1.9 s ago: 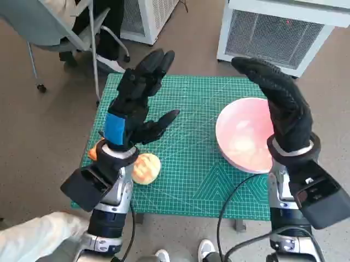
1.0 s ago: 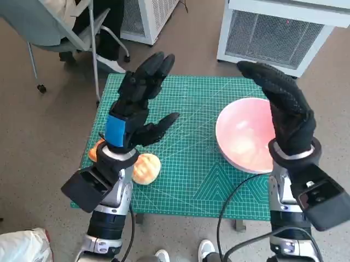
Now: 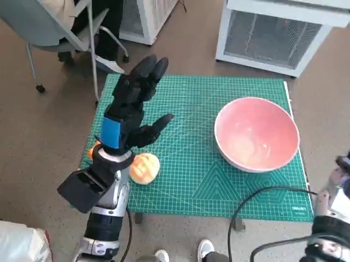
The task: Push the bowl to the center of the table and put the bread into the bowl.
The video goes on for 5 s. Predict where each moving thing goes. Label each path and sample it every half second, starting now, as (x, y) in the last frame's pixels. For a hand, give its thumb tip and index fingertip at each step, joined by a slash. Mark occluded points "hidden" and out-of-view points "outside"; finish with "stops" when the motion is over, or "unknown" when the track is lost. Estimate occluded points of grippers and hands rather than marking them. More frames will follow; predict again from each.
pink bowl: (257, 135) (257, 135) (257, 135) (248, 132) (231, 129) (213, 128) (204, 128) stops
hand on the left: (172, 116)/(166, 59) (167, 117)/(161, 61) (163, 116)/(155, 62) (154, 119)/(144, 66) (145, 125)/(132, 73) (136, 128)/(121, 77) (125, 132)/(109, 83) (104, 137)/(94, 89) (90, 142)/(94, 95) (91, 148)/(104, 103) (97, 150)/(108, 108)
hand on the right: outside outside (338, 116)/(315, 108) (322, 107)/(299, 102) (298, 97)/(277, 94) (279, 87)/(257, 86) (276, 75)/(253, 74) (293, 56)/(263, 47) (282, 59)/(251, 39) (270, 73)/(241, 48) (272, 79)/(244, 53)

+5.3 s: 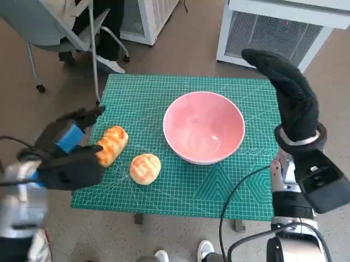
long ridged bread: (108, 146) (108, 146) (108, 146) (108, 146) (108, 146) (107, 144) (106, 141) (108, 120) (132, 96) (165, 95) (195, 108)
hand on the left: (102, 148)/(104, 108) (115, 152)/(112, 114) (122, 155)/(116, 119) (124, 156)/(117, 124) (123, 153)/(115, 124) (120, 151)/(115, 124) (118, 147)/(114, 122) (120, 130)/(117, 101) (142, 110)/(144, 76) (171, 110)/(180, 78) (197, 123)/(213, 96)
hand on the right: (272, 79)/(243, 53) (271, 80)/(242, 55) (271, 82)/(242, 57) (270, 83)/(241, 58) (268, 85)/(240, 59) (266, 86)/(237, 61) (265, 88)/(236, 63) (265, 88)/(236, 62) (267, 87)/(238, 62) (271, 88)/(242, 62) (276, 89)/(247, 63)

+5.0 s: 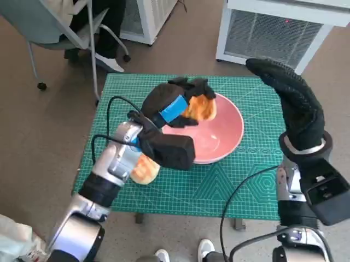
long ridged bread: (195, 108) (194, 130) (202, 123) (203, 131) (201, 141) stops
round bread bun: (145, 169) (145, 169) (145, 169) (145, 169) (145, 169) (145, 169) (145, 169) (143, 169) (141, 169) (142, 135) (175, 107)
hand on the left: (197, 123)/(213, 96) (191, 138)/(214, 109) (182, 132)/(203, 92) (150, 142)/(168, 98) (135, 165)/(153, 126) (136, 176)/(155, 140) (140, 183)/(160, 151) (140, 184)/(159, 155) (139, 184)/(156, 159) (140, 152)/(157, 124) (171, 127)/(193, 98)
hand on the right: (276, 89)/(247, 63) (277, 93)/(248, 66) (278, 93)/(249, 66) (277, 94)/(249, 68) (276, 95)/(247, 69) stops

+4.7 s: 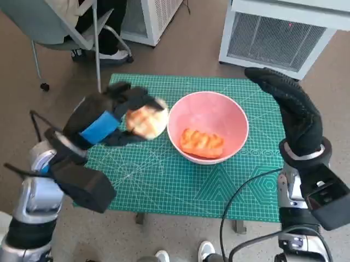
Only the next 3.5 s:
round bread bun: (147, 118) (195, 100) (207, 118) stops
hand on the left: (145, 139)/(163, 108) (188, 118)/(214, 91) (198, 133)/(227, 108) (193, 123)/(212, 87) (189, 114)/(197, 65) (180, 108)/(181, 53) (171, 110)/(171, 57) (170, 112)/(171, 62)
hand on the right: (275, 97)/(246, 71) (273, 94)/(244, 69) (276, 93)/(248, 67) (280, 92)/(252, 65) (284, 90)/(256, 64) (285, 85)/(257, 58) (282, 78)/(253, 51) (280, 76)/(251, 49)

